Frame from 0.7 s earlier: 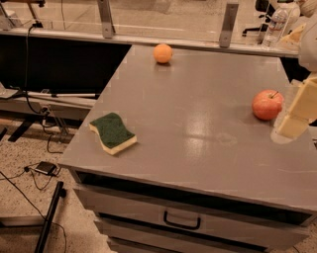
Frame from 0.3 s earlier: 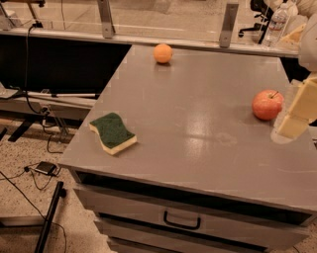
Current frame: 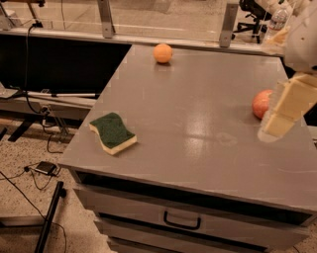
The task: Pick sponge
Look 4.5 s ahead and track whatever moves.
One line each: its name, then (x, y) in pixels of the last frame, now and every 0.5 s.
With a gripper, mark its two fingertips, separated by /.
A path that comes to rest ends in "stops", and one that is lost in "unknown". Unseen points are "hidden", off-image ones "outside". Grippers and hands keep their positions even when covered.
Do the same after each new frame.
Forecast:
green and yellow sponge: (113, 133) (113, 133) (113, 133) (113, 133) (113, 133) (113, 133) (105, 140) (102, 141) (103, 137) (105, 133)
robot gripper: (266, 137)/(264, 48) (213, 139)/(206, 61) (180, 145)/(172, 73) (156, 152)/(151, 85) (133, 160)/(129, 98) (122, 158)/(119, 109) (107, 155)/(105, 124) (104, 151)/(102, 125) (106, 146)/(104, 123) (109, 142)/(107, 119)

